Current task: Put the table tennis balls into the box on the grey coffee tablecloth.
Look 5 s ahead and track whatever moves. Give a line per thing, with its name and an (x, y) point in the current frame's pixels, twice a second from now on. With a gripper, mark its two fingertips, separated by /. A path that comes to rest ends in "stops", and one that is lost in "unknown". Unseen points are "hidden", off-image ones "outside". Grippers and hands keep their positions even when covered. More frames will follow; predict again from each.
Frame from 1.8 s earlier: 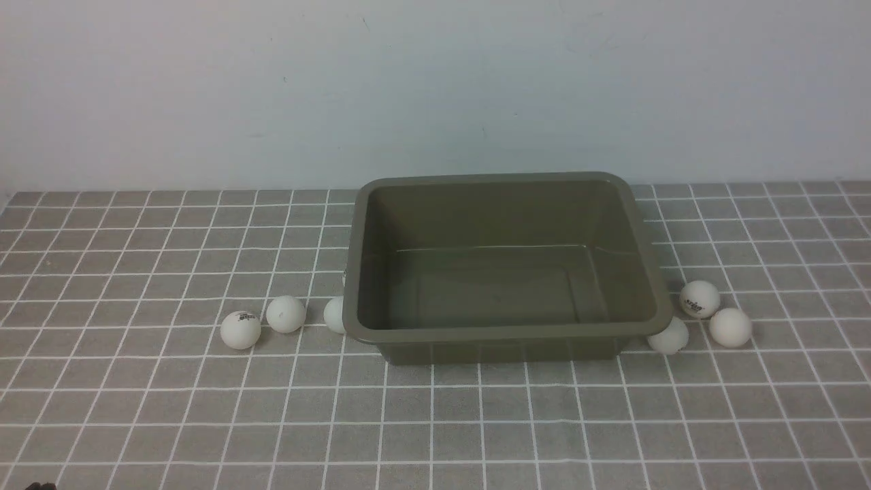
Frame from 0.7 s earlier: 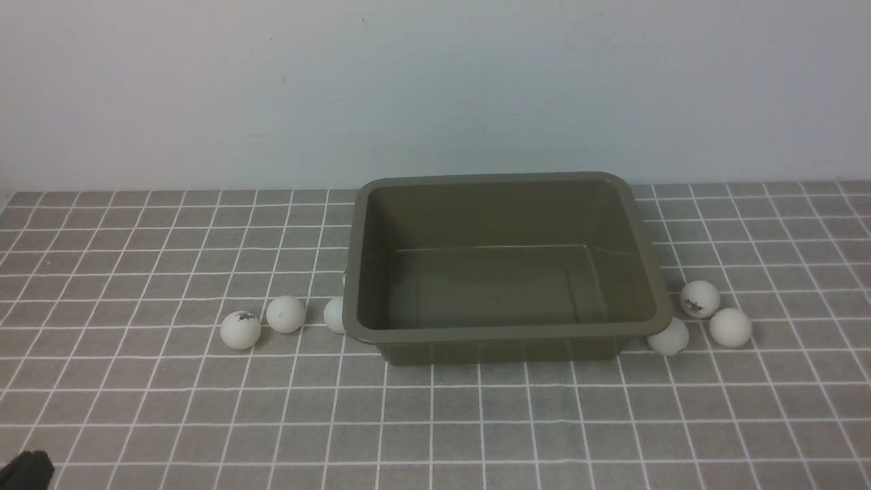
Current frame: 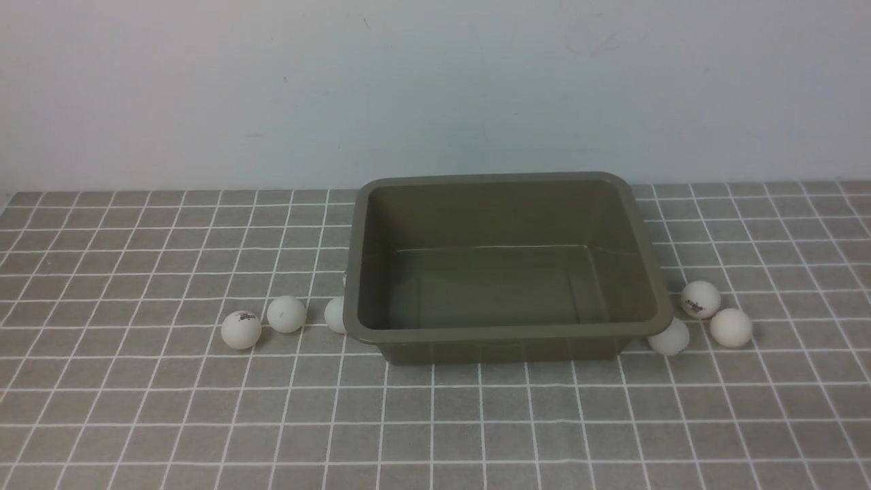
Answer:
white table tennis ball: (241, 329) (241, 329) (241, 329) (234, 329) (227, 257) (395, 310) (490, 323) (570, 330) (600, 332) stops
white table tennis ball: (286, 314) (286, 314) (286, 314) (309, 302) (329, 289) (329, 289) (329, 289) (329, 289) (321, 289) hidden (441, 255)
white table tennis ball: (342, 314) (342, 314) (342, 314) (344, 314) (347, 314) (344, 314) (344, 314) (344, 314) (343, 317) (348, 327) (352, 337)
white table tennis ball: (731, 328) (731, 328) (731, 328) (731, 328) (731, 328) (731, 328) (751, 300) (657, 263) (551, 258) (495, 251) (456, 289)
robot's left gripper: outside (175, 357)/(175, 357) (213, 314)/(233, 315) (216, 325)/(264, 327) (228, 256)/(261, 258) (371, 271)/(415, 281) (242, 190)/(249, 190) (258, 275)/(276, 276) (298, 283)/(346, 286) (264, 250)/(295, 256) (423, 244)/(458, 254)
robot's right gripper: outside outside outside outside outside (731, 298)/(786, 305) (719, 328)/(755, 331) (624, 202)/(659, 201) (577, 186)/(635, 183) (733, 214)/(777, 214) (690, 275)/(738, 288)

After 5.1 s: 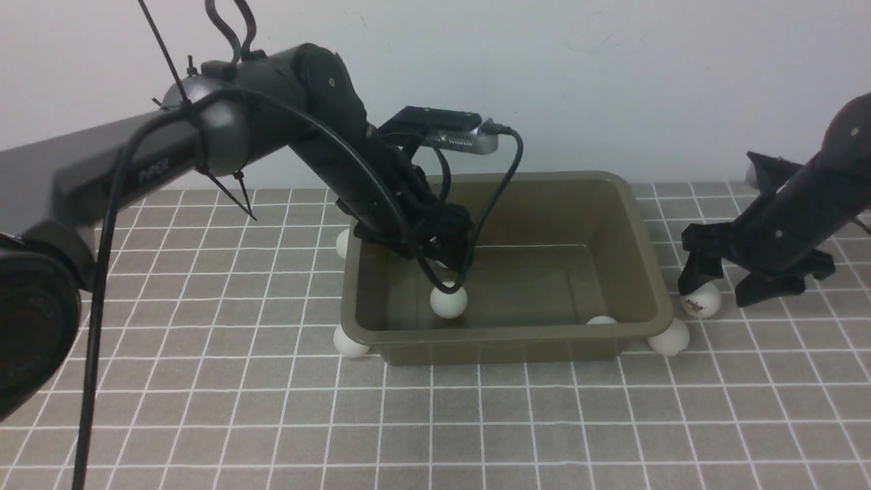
white table tennis ball: (602, 332) (602, 332) (608, 328) (614, 324) (611, 323) (591, 326) (566, 325) (561, 326) (562, 326) (571, 324) (574, 323)
white table tennis ball: (441, 255) (441, 250) (468, 255) (492, 256) (497, 255) (487, 256) (478, 255) stops
white table tennis ball: (352, 339) (358, 338) (358, 338) (351, 337) hidden (456, 312) (469, 307) (489, 309) stops
white table tennis ball: (352, 245) (352, 246) (352, 246) (351, 246) (351, 246) (351, 246) (351, 246) (351, 246) (357, 233) (386, 167) (430, 203)
white table tennis ball: (449, 299) (498, 314) (518, 315) (525, 314) (516, 311) (512, 309) (516, 307) (528, 309) stops
white table tennis ball: (700, 299) (738, 204) (618, 253) (540, 278) (530, 273) (528, 272) (531, 271) (536, 270) (532, 268) (531, 272) (533, 278)
white table tennis ball: (668, 335) (668, 335) (668, 335) (681, 334) (709, 334) (729, 339) (739, 318) (688, 219) (574, 273) (582, 250) (589, 235)
olive green plastic box: (506, 267) (506, 267) (518, 268) (531, 269) stops
robot's left gripper: (424, 252)/(468, 264) (217, 155)/(217, 155) (304, 321)/(314, 322) (327, 321)/(374, 327) (319, 278)/(349, 284) (447, 257)/(477, 267) (297, 146)/(303, 147) (271, 214)/(282, 214) (324, 235)/(369, 241) (289, 195)/(316, 198) (429, 185)/(463, 197)
robot's right gripper: (684, 287)/(733, 299) (705, 210)/(740, 219) (561, 201)/(610, 200) (604, 197)/(661, 189) (750, 220)/(797, 220) (728, 300)/(780, 308) (723, 344)/(760, 347) (656, 183)/(692, 186) (567, 220)/(627, 223) (623, 191)/(666, 186) outside

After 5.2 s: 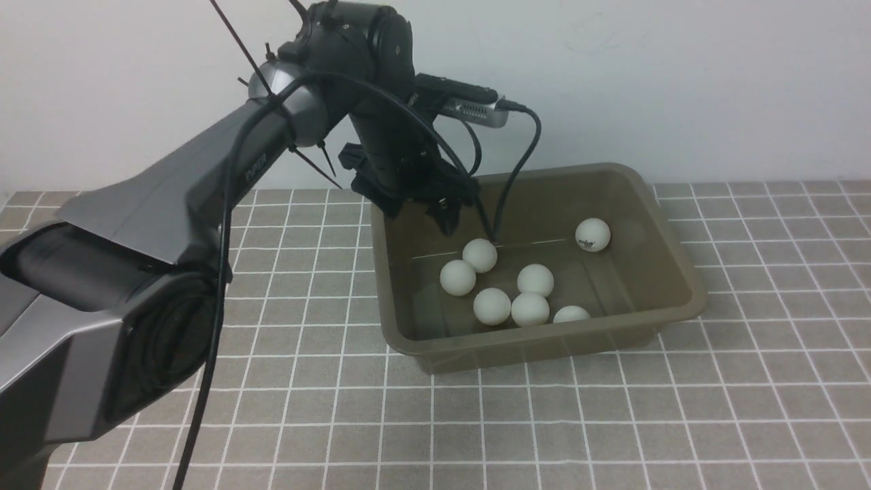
white table tennis ball: (457, 278) (457, 295) (450, 304) stops
white table tennis ball: (592, 234) (568, 232) (545, 232) (525, 240) (510, 246) (518, 245) (526, 243) (531, 241) (526, 242) (521, 244) (517, 244)
olive green plastic box: (536, 267) (525, 266) (517, 265) stops
robot's left gripper: (405, 214)/(452, 230) (371, 194)/(371, 194) (292, 99)/(292, 99) (177, 259)/(177, 259) (96, 329)/(96, 329) (91, 330)/(91, 330) (50, 485)/(50, 485) outside stops

